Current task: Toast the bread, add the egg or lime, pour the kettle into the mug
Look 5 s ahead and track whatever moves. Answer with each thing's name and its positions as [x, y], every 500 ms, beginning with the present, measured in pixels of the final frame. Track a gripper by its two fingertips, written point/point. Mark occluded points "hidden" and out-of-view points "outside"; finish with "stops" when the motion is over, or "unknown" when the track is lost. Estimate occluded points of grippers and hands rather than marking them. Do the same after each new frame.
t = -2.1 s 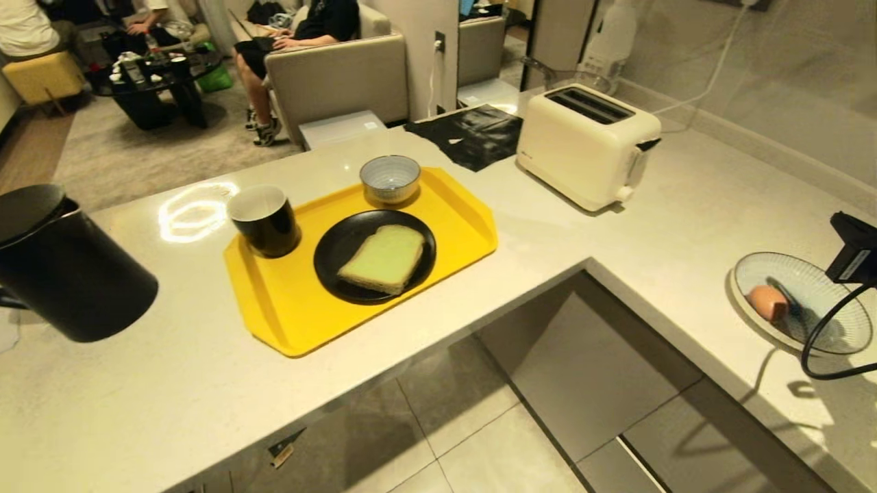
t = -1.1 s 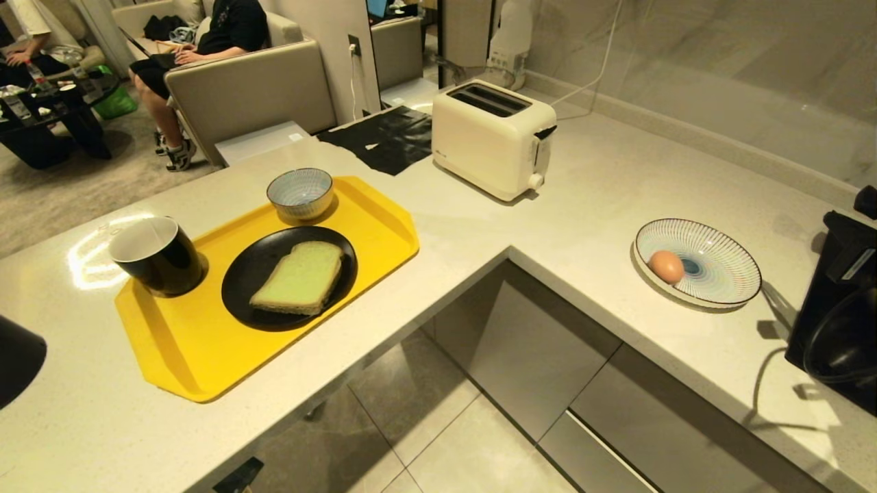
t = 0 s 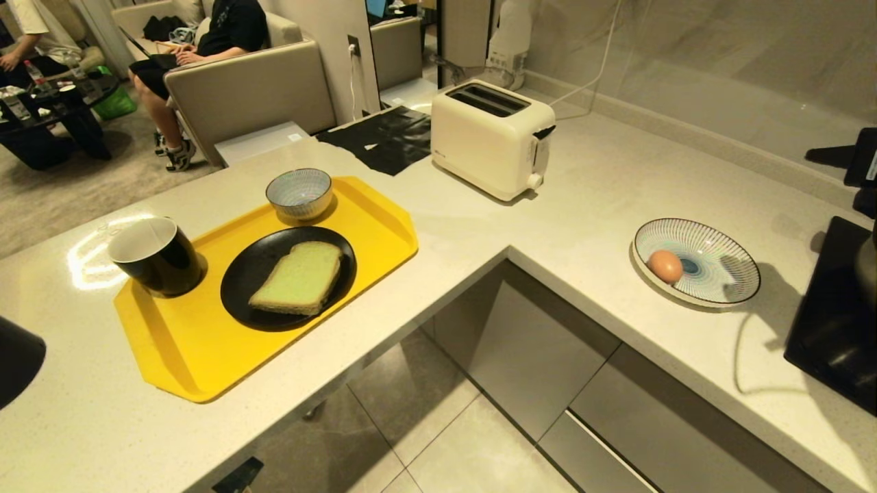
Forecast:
robot's right gripper: [808, 152]/[809, 152] [802, 171]/[804, 171] [761, 199]/[762, 199] [724, 213]/[746, 214] [697, 225]/[750, 228] [680, 238]/[743, 238] [670, 251]/[734, 248] [659, 253]/[723, 249] [653, 254]/[716, 250] [652, 260]/[715, 254] [651, 263]/[714, 257]

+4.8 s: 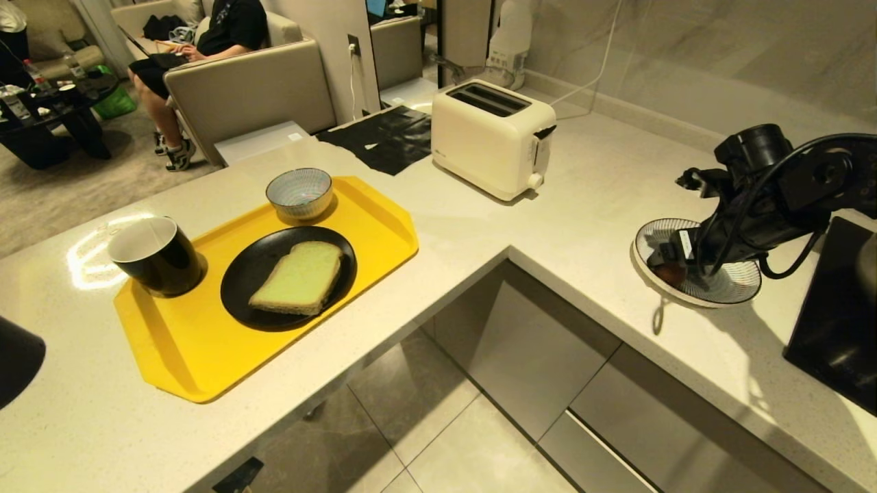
brown egg: [669, 271] [670, 271] [670, 271] [670, 271] [670, 272] [703, 278] [725, 270] [720, 247] [710, 242] stops
robot's right gripper: [651, 261]/[714, 256] [651, 264]/[713, 258] [650, 263]/[711, 256] [647, 263]/[708, 256] [646, 265]/[706, 257] [659, 266]/[693, 262] [679, 266]/[680, 266] [680, 231]/[681, 231] [700, 223]/[701, 223] [708, 228]/[720, 227] [694, 229]/[740, 225]

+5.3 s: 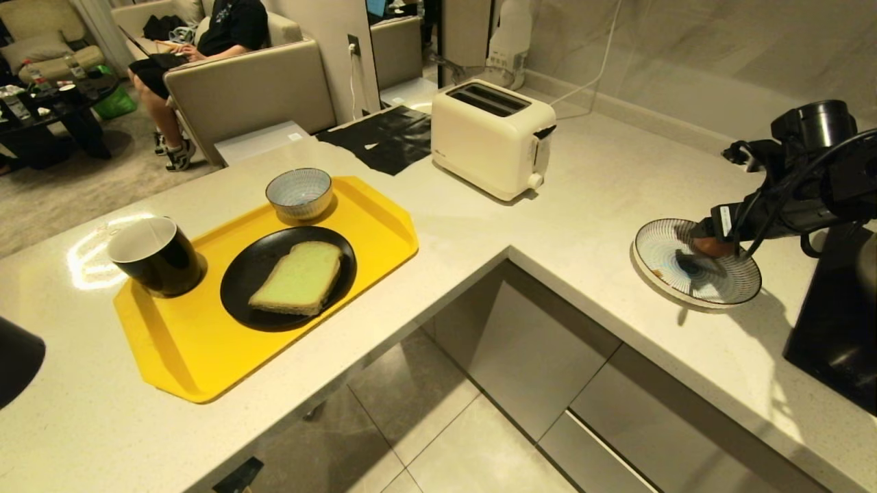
robot's right gripper: [694, 232]/[751, 227] [694, 226]/[760, 227] [702, 217]/[775, 232] [695, 219]/[766, 239] [694, 220]/[766, 241] [688, 227]/[757, 247] [682, 232]/[749, 252] [678, 229]/[743, 250] [674, 228]/[737, 250] [667, 221]/[727, 243] [670, 224]/[730, 246]

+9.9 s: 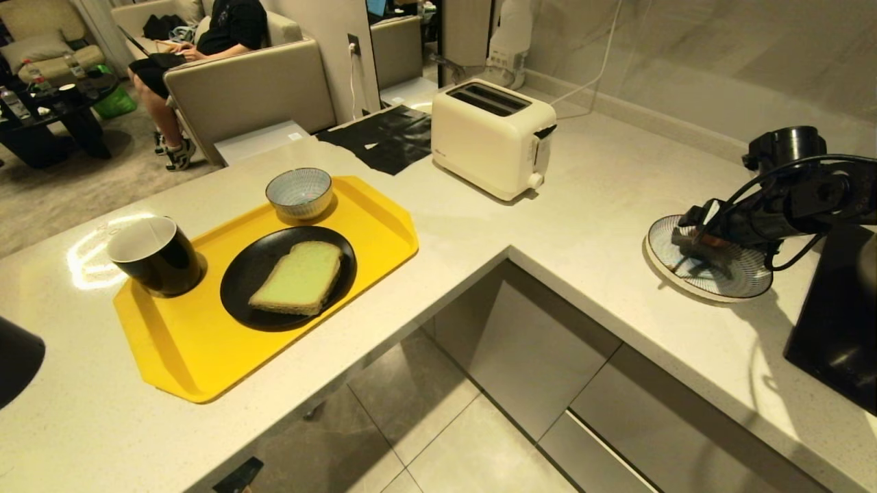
brown egg: [713, 234] [713, 234] [713, 234] [712, 234] [711, 233] [702, 230] stops
robot's right gripper: [684, 221]/[744, 242] [682, 223]/[742, 245] [696, 229]/[726, 239] [709, 234]/[710, 235] [703, 230]/[704, 231] [712, 222]/[713, 222] [718, 222]/[719, 222] [725, 224]/[726, 224] [748, 217]/[749, 217] [744, 224]/[745, 224] [739, 225]/[740, 225]

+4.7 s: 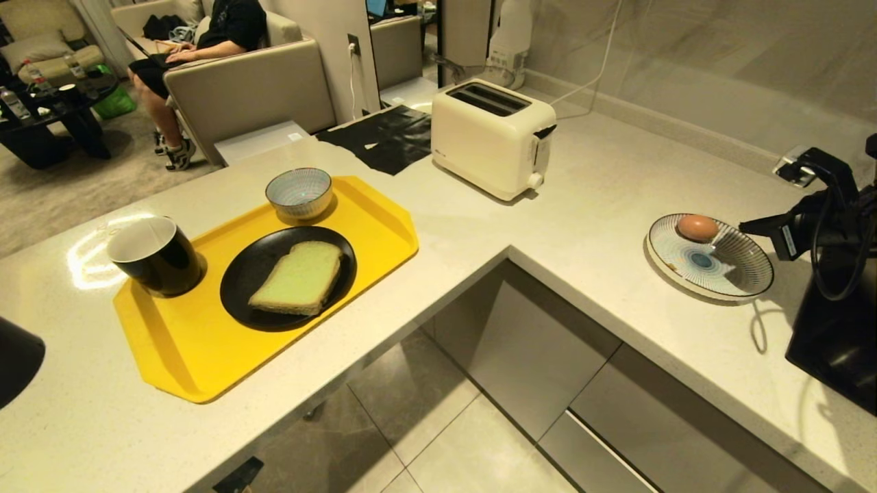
robot's right gripper: [742, 225]/[743, 225] [738, 218]/[738, 217] [732, 203]/[733, 202] [725, 191]/[726, 191] [735, 196]/[736, 196] [749, 210]/[749, 209] [735, 210]/[735, 209] [729, 209]/[730, 209] [729, 214]/[729, 214] stops

